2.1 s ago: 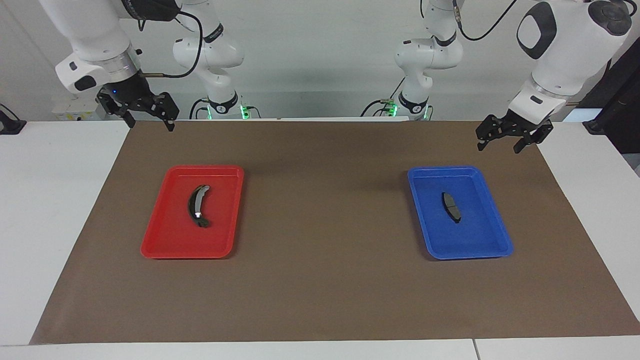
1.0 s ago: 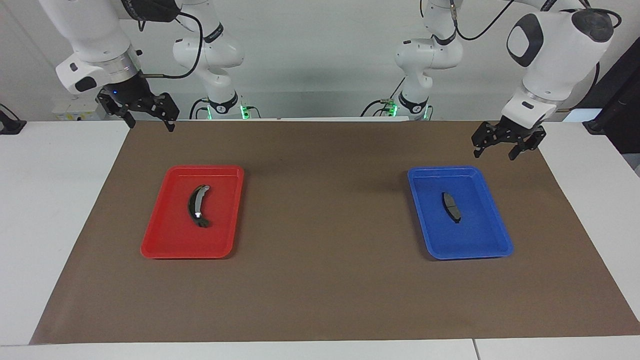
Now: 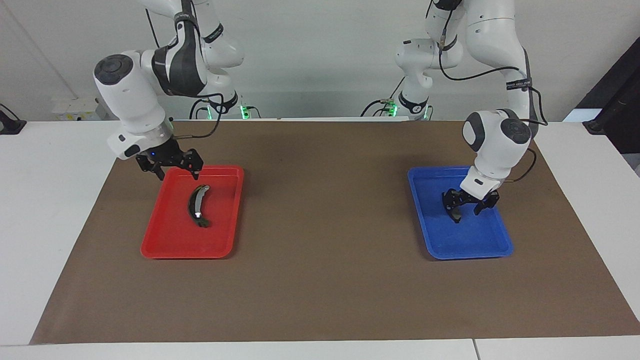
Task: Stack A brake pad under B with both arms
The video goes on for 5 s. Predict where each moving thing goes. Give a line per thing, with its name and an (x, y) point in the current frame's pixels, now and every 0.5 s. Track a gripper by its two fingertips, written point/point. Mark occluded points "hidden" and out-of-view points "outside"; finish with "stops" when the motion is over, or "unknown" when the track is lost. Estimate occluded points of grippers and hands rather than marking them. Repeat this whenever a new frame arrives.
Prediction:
small flat dark brake pad: (451, 207) (451, 207) (455, 200) (430, 194) (383, 202) (348, 212) (339, 218) stops
curved black and silver brake pad: (198, 206) (198, 206) (198, 206) (198, 206) (198, 206) (198, 205) (200, 198) (225, 193) (278, 201) (317, 215) (331, 216)
robot's left gripper: (451, 212)/(476, 212) (446, 209)/(468, 209) (451, 205)/(462, 205) (436, 193)/(447, 193) (376, 203)/(386, 201) (343, 217)/(354, 215) (330, 218)/(348, 214) (356, 213)/(381, 207) (428, 185)/(454, 181) (488, 156)/(516, 155) (498, 147)/(529, 145)
robot's right gripper: (164, 178)/(195, 178) (181, 202)/(209, 202) (184, 208)/(212, 206) (182, 209)/(209, 206) (186, 208)/(208, 204) (190, 209)/(202, 207) (191, 199)/(204, 198) (219, 194)/(232, 193) (269, 208)/(282, 205) (307, 218)/(320, 216) (324, 220)/(336, 218)

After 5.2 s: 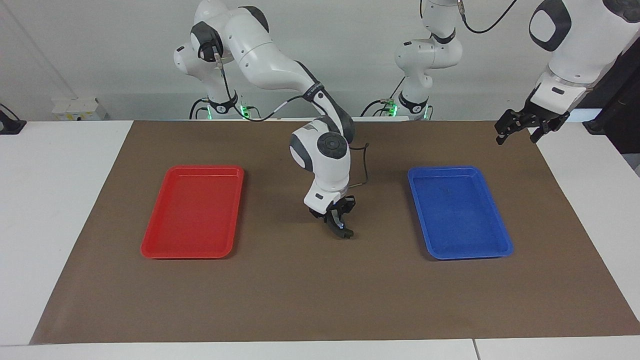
robot's right gripper: (325, 221)/(338, 219) (326, 221)/(338, 219) (326, 221)/(338, 219) (323, 221)/(346, 217) (295, 219)/(325, 217) (207, 211)/(241, 216) (149, 173)/(185, 179) (132, 134)/(166, 140) (131, 122)/(165, 128) stops

